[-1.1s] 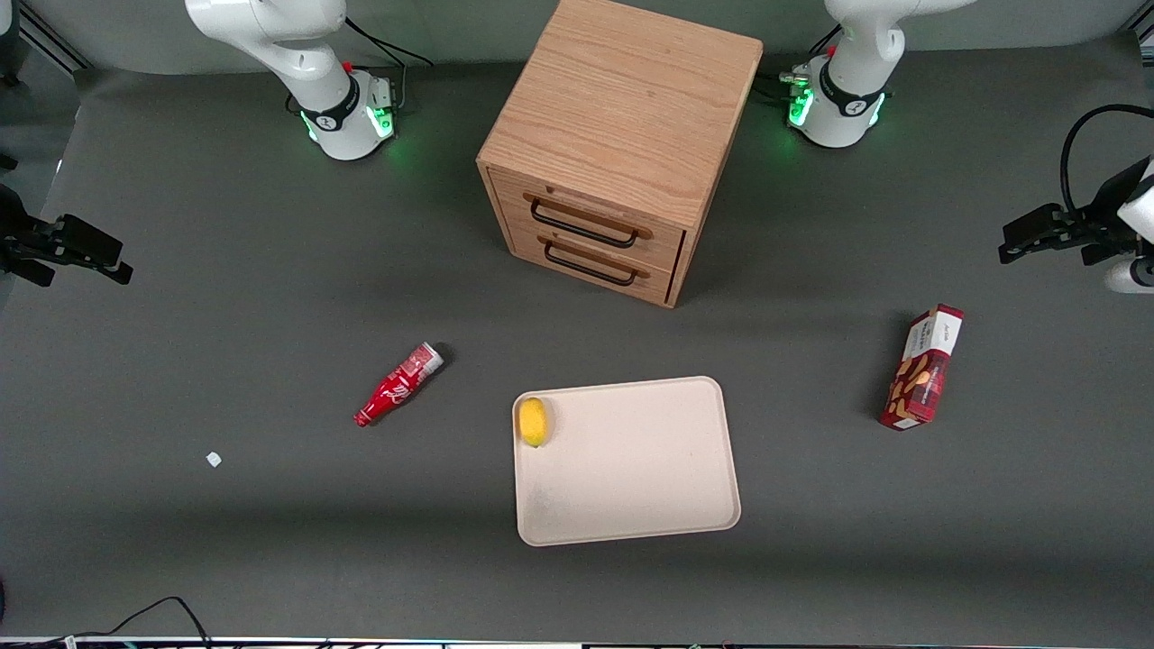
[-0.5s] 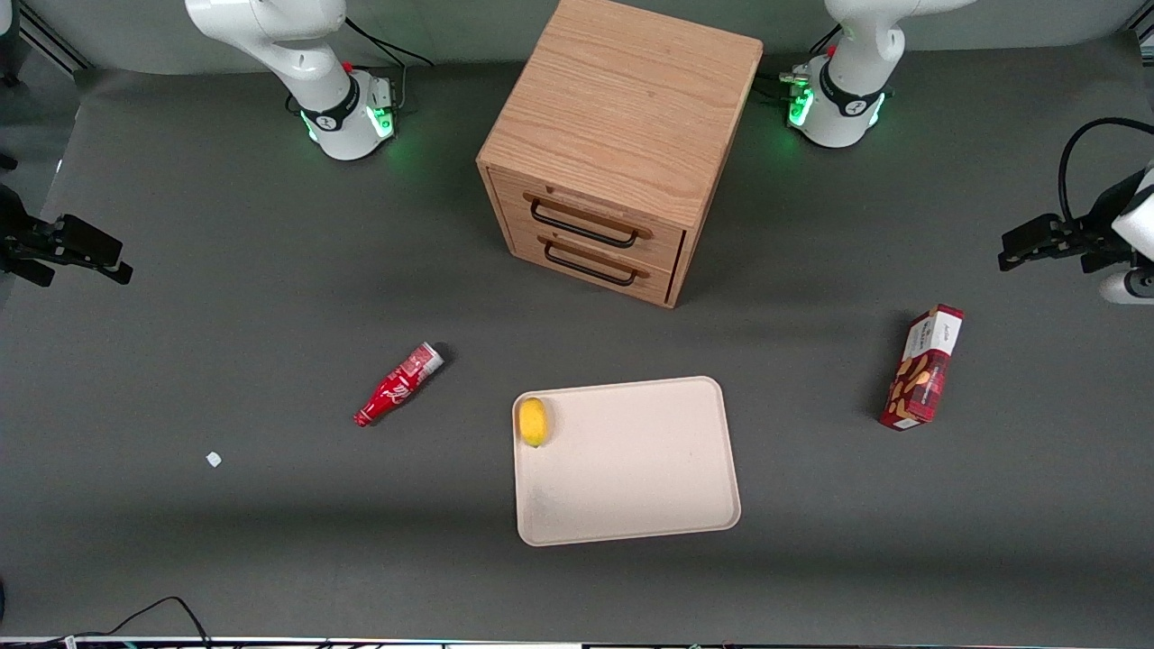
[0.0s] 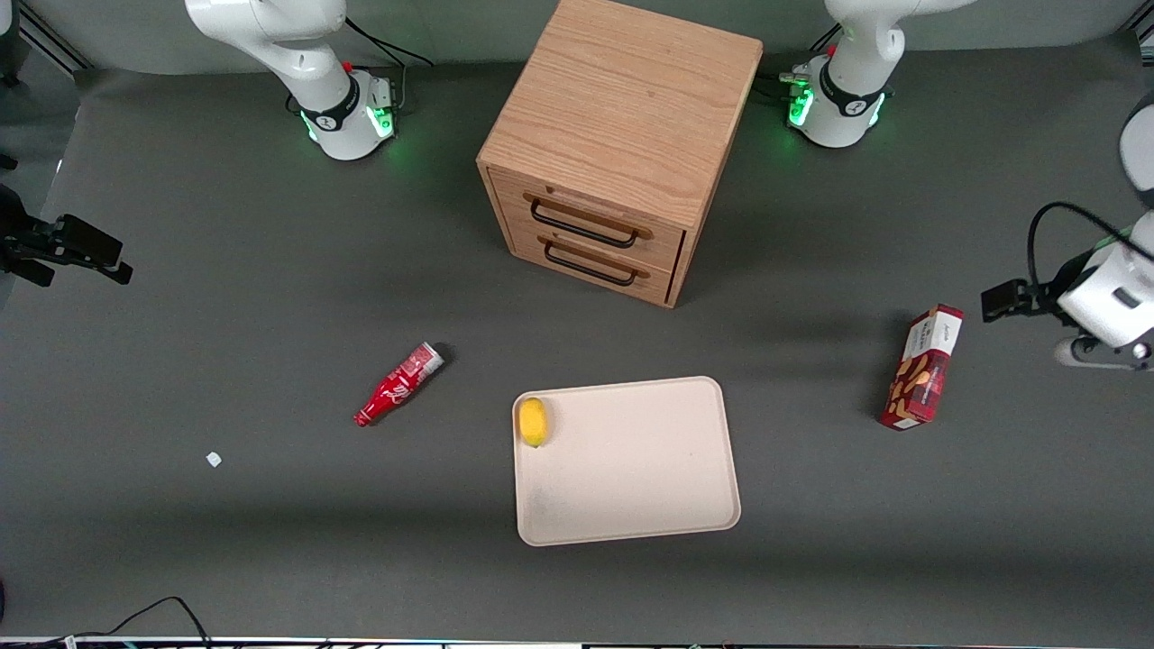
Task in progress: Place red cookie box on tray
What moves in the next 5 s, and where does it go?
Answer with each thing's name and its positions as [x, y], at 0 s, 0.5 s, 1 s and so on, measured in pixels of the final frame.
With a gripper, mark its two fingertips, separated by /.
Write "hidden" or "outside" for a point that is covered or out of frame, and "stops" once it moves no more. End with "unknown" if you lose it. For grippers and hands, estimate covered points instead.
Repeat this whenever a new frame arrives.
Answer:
red cookie box: [923, 366] [922, 366] [921, 366] [919, 367] [918, 368] [941, 375] [907, 377] [784, 413] [723, 437] [714, 443] [714, 443]
gripper: [988, 316]/[1060, 319] [953, 354]/[1015, 370] [917, 362]/[969, 386] [902, 354]/[947, 377] [914, 364]/[925, 369] [940, 371]/[950, 376] [905, 372]/[917, 374] [768, 417]/[778, 416] [709, 440]/[718, 438] stops

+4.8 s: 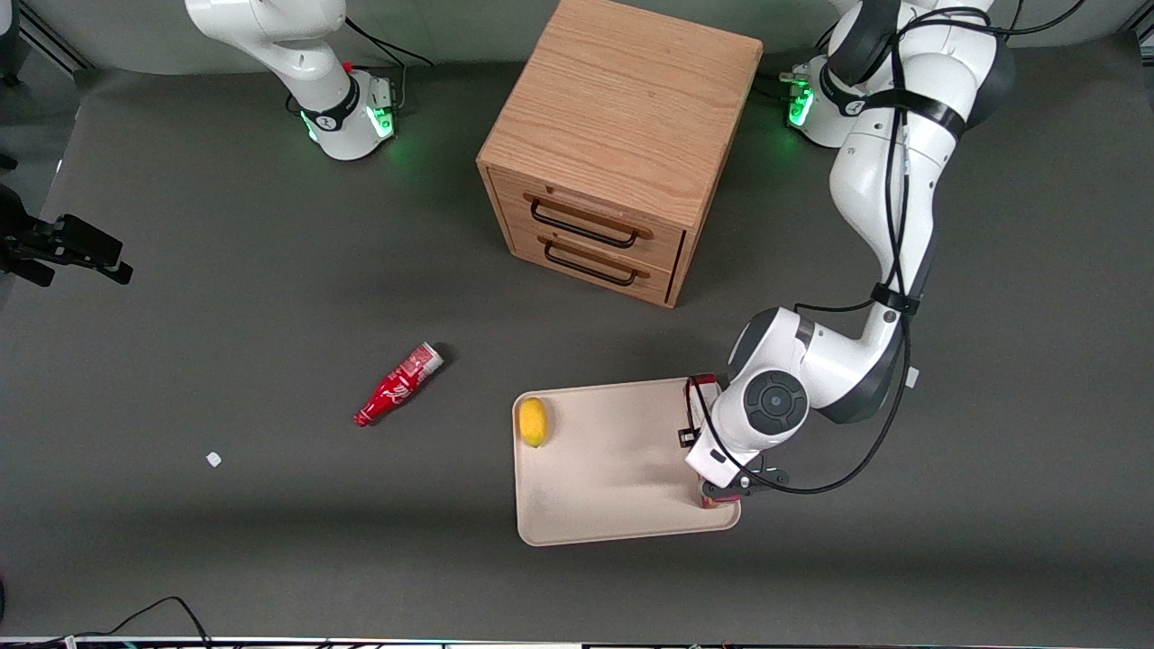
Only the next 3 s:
gripper: [705, 441]/[714, 440] [698, 451]/[732, 446] [708, 461]/[763, 450] [809, 413]/[869, 395] [932, 331]/[1000, 319] [990, 260]/[1065, 252] [1000, 246]/[1079, 241]

